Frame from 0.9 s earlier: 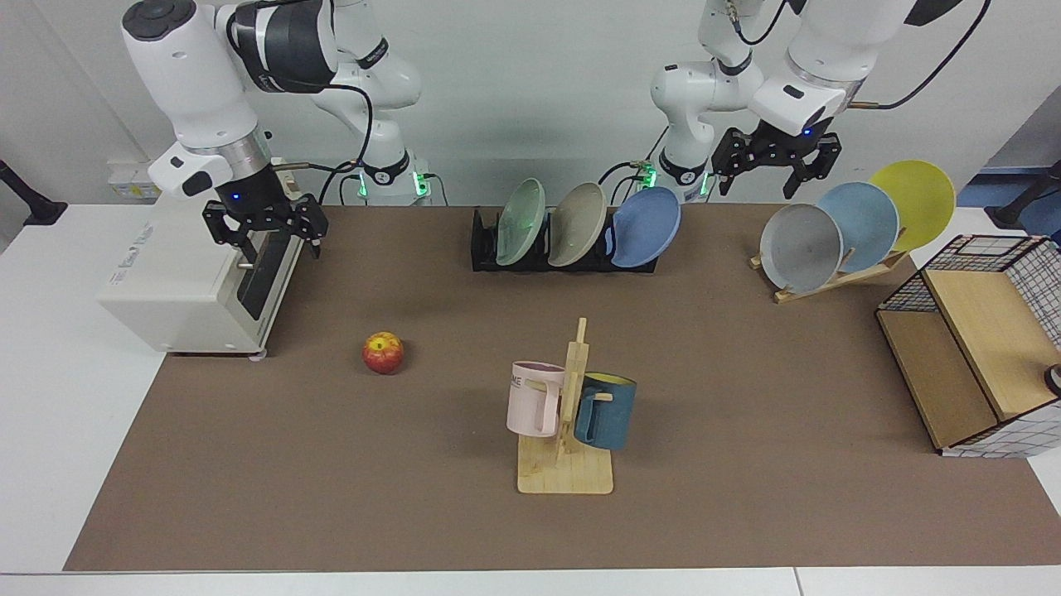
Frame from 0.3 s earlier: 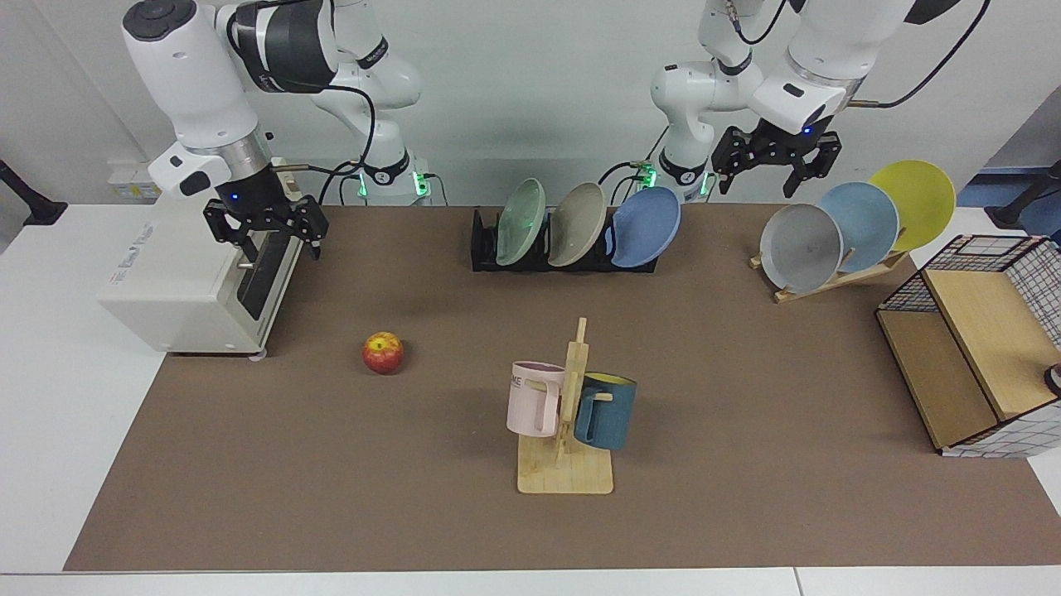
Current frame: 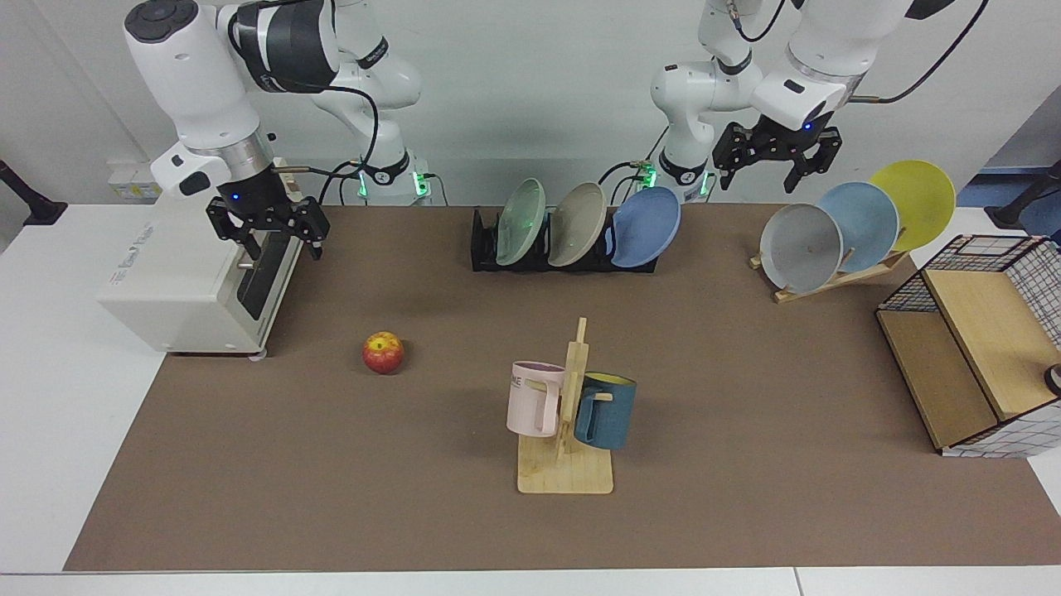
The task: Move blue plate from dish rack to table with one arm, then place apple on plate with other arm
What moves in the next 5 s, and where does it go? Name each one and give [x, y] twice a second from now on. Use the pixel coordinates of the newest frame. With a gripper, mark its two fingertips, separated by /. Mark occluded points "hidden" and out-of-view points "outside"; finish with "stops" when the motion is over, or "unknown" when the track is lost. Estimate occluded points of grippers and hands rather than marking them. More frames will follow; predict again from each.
blue plate: [643, 227] [643, 227] [643, 227] [643, 227] [643, 227] [640, 223] [641, 222] [648, 219] [647, 206] [630, 258] [592, 309]
red apple: [383, 351] [383, 351] [383, 351] [383, 351] [383, 351] [379, 352] [372, 343] [360, 320] [347, 291] stops
left gripper: [255, 258]/[318, 255] [262, 261]/[324, 259] [304, 293]/[365, 292] [335, 329]/[389, 329] [353, 352]/[401, 352] [360, 356]/[399, 357] [352, 345]/[395, 348] [337, 321]/[385, 326] [322, 291]/[375, 296] stops
right gripper: [724, 189]/[787, 192] [708, 196]/[767, 200] [681, 214]/[733, 220] [652, 222]/[696, 229] [643, 223]/[681, 230] [658, 215]/[670, 220] [662, 210]/[671, 215] [676, 200]/[685, 207] [696, 193]/[702, 201] [681, 246]/[685, 256] [640, 300]/[645, 310]

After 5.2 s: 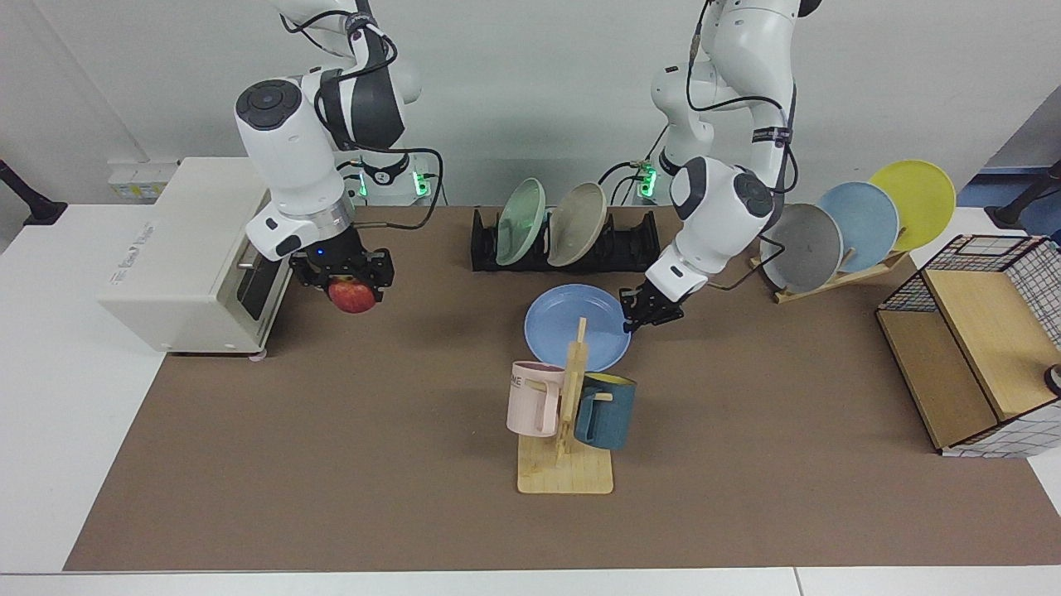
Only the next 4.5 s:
blue plate: [577, 328] [562, 333] stops
red apple: [351, 293] [357, 292] [383, 289] [440, 291] [499, 303] [541, 316] [554, 329] stops
left gripper: [327, 293]/[378, 298] [332, 292]/[383, 297] [359, 290]/[409, 295] [417, 292]/[462, 297] [478, 303]/[521, 308] [520, 316]/[562, 321] [531, 326]/[578, 330] [507, 329]/[565, 332] [409, 341]/[470, 338] [333, 349]/[395, 343]
right gripper: [623, 320]/[628, 329] [606, 329]/[611, 339] [598, 328]/[610, 339] [615, 296]/[650, 305] [694, 225]/[737, 230] [716, 209]/[770, 213] [714, 211]/[777, 215] [717, 213]/[780, 218] [726, 215]/[787, 220] [729, 215]/[791, 220]

